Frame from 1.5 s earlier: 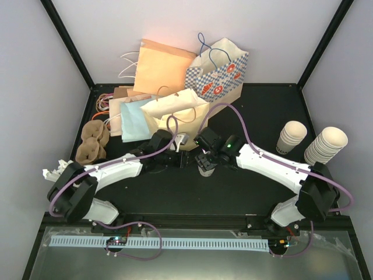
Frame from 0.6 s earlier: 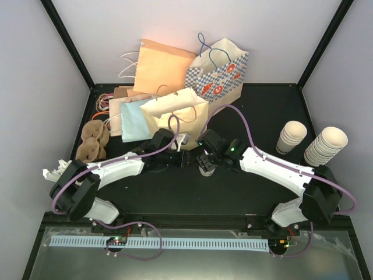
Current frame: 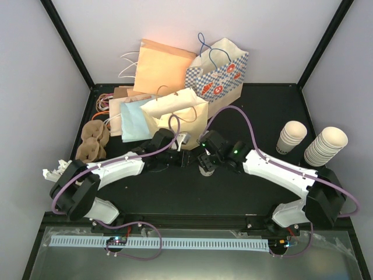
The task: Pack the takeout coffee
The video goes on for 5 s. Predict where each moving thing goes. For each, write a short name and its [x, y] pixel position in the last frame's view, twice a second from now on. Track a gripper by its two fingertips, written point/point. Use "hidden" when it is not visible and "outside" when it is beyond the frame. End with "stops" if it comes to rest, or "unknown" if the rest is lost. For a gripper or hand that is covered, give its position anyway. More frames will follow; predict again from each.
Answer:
white coffee cup with black lid: [206, 165] [204, 166] [202, 168] [200, 169] [199, 171] [200, 171] [200, 171] [202, 170] stops
robot's right gripper: [201, 162]/[214, 153] [201, 162]/[213, 153] [197, 166]/[207, 154] [196, 169]/[205, 157] [196, 170]/[205, 158] [196, 170]/[205, 158] [196, 169]/[207, 157] [196, 167]/[208, 155] [196, 166]/[208, 153] [210, 164]/[221, 158] [216, 164]/[216, 164]

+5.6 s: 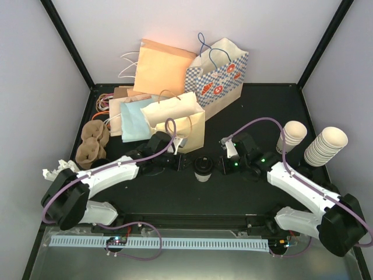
white coffee cup with black lid: [203, 169] [203, 168] [203, 167] [204, 167] [205, 167] [205, 167] [205, 166] [205, 166] [206, 165] [208, 163] [208, 163]
robot's left gripper: [190, 162]/[193, 163] [192, 163]/[194, 163] [193, 162]/[194, 162] [193, 160]/[195, 160] [194, 156]/[197, 157] [189, 161]/[192, 162] [193, 167]/[195, 168] [194, 168]/[197, 168] [195, 167]/[197, 167] [195, 163]/[197, 164] [195, 161]/[197, 161]

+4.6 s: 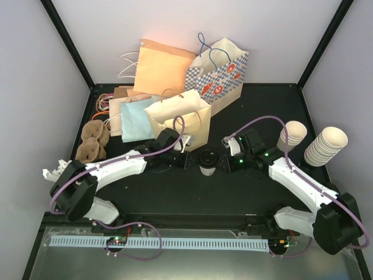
white coffee cup with black lid: [208, 162] [209, 163] [209, 163] [209, 163] [209, 162] [212, 160] [220, 149] [226, 141] stops
robot's left gripper: [195, 162]/[198, 162] [194, 161]/[196, 161] [184, 154]/[188, 156] [158, 132]/[169, 138] [152, 132]/[164, 137] [152, 132]/[164, 137] [152, 132]/[164, 137] [151, 132]/[163, 137] [158, 141]/[170, 148] [153, 143]/[173, 149] [146, 142]/[168, 146]
robot's right gripper: [215, 166]/[218, 165] [215, 161]/[222, 159] [206, 158]/[224, 149] [201, 160]/[218, 149] [201, 162]/[217, 152] [204, 159]/[218, 150] [222, 138]/[237, 133] [218, 138]/[237, 132] [225, 136]/[247, 131] [230, 143]/[253, 142] [235, 135]/[259, 135]

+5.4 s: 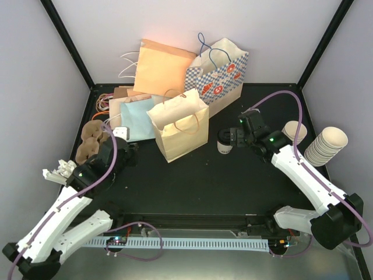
black paper cup: hidden [104, 171] [104, 171] [104, 171] [104, 171] [104, 171] [105, 171] [105, 169] [107, 162] [113, 150] [142, 153]
robot's left gripper: [126, 145]/[136, 145] [111, 157]/[117, 154] [106, 161]/[110, 158] [107, 162]/[111, 160] [109, 162]/[109, 161] [108, 163]/[108, 163] [105, 162]/[105, 161] [101, 158]/[101, 158] [99, 152]/[99, 152] [99, 136]/[99, 136] [143, 148]/[143, 148]
robot's right gripper: [234, 133]/[258, 132] [230, 133]/[254, 131] [229, 133]/[252, 131] stops

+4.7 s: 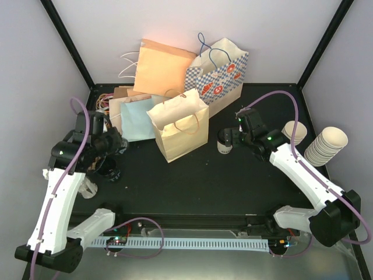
black paper cup: [115, 144] [159, 162] [185, 173] [203, 167] [206, 166] stops
robot's left gripper: [116, 137]/[117, 137] [159, 159]/[159, 159] [190, 178]/[191, 178] [207, 173]/[207, 173] [212, 173]/[212, 173] [212, 174]/[213, 175] [212, 172]/[213, 175] [210, 166]/[214, 174] [201, 149]/[214, 166] [171, 131]/[192, 149] [168, 134]/[188, 152]
robot's right gripper: [227, 135]/[249, 132] [227, 135]/[249, 132] [229, 134]/[252, 132] [242, 134]/[267, 135] [247, 132]/[272, 135] [246, 133]/[271, 137] [244, 133]/[269, 136] [243, 134]/[268, 137] [239, 135]/[263, 136] [240, 138]/[264, 143] [260, 143]/[282, 156]

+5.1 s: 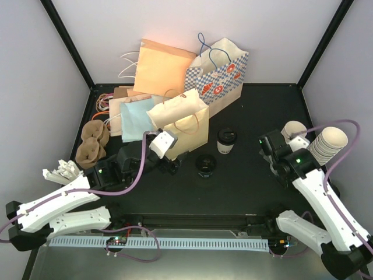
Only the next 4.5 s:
robot's right gripper: [272, 147]/[293, 164] [294, 164]/[308, 187] [301, 170]/[312, 193] [295, 166]/[309, 186] [292, 164]/[307, 184] [296, 165]/[310, 184] [299, 165]/[312, 184] stops

